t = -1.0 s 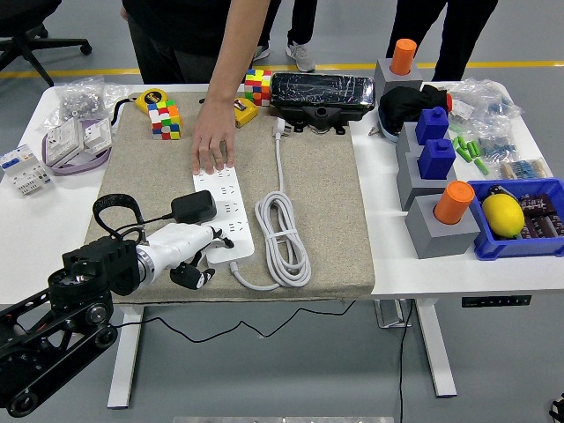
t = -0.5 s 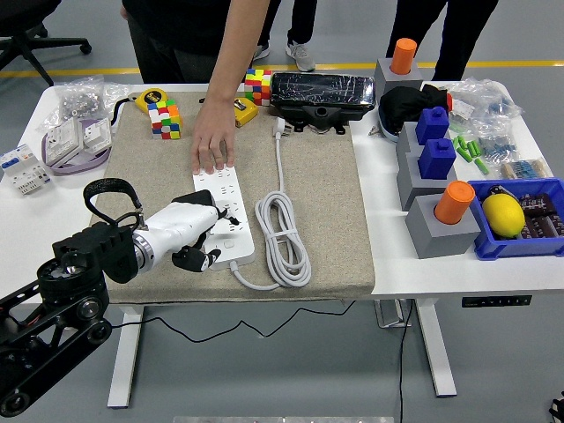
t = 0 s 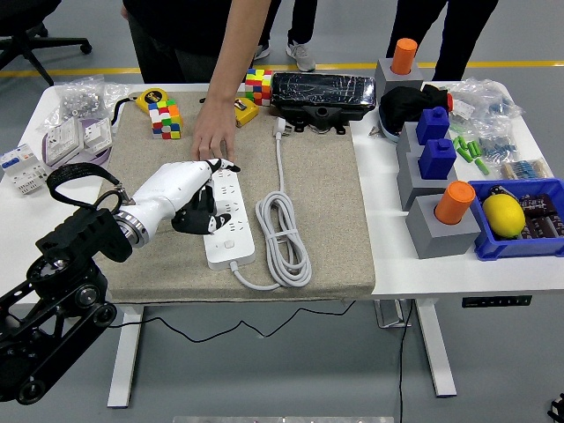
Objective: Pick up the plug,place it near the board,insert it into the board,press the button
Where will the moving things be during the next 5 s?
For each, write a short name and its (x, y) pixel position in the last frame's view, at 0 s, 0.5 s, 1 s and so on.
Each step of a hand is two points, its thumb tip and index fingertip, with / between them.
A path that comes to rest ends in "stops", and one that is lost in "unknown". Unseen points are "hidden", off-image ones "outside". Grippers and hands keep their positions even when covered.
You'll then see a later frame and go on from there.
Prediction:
black power adapter plug: (194, 207) (194, 207) (194, 207) (194, 207) (194, 207) (194, 207) (196, 206) (195, 195) (188, 158) (167, 189) (161, 210)
left robot hand: (229, 217)/(239, 170) (233, 219)/(218, 151) (218, 217)/(205, 157) (207, 224)/(201, 173) (204, 226)/(199, 181) (205, 227)/(198, 191) (205, 223)/(198, 192) (205, 212)/(197, 179) (199, 176)/(187, 142) (178, 205)/(167, 174) (172, 224)/(160, 194)
human hand on the right: (197, 151)/(196, 173) (197, 151)/(196, 173) (197, 151)/(196, 174) (198, 151)/(196, 174) (198, 151)/(196, 174) (198, 151)/(196, 174) (198, 151)/(196, 174) (198, 151)/(196, 174) (198, 151)/(196, 174) (194, 146)/(199, 170) (120, 74)/(130, 86)

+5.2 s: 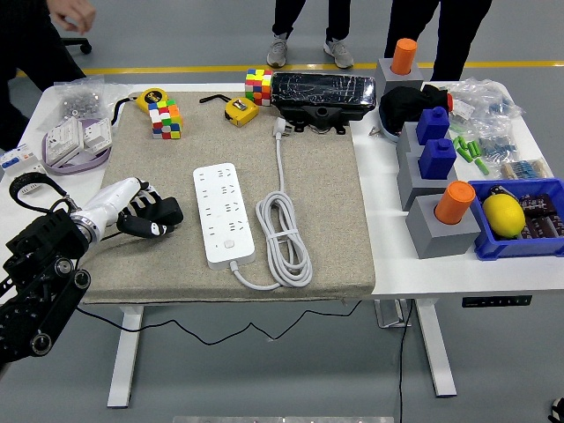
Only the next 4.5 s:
left robot hand: (173, 229)/(159, 199) (176, 215)/(161, 185) (154, 159)/(138, 134) (86, 116)/(91, 102) (59, 115)/(87, 111) (88, 127)/(109, 126) (110, 140)/(125, 139) (119, 139)/(132, 137) (124, 133)/(137, 131) (130, 123)/(141, 120)
right robot hand: outside outside (556, 399)/(546, 407) (555, 383)/(541, 406) (542, 379)/(528, 410) (548, 387)/(546, 419) outside outside outside outside

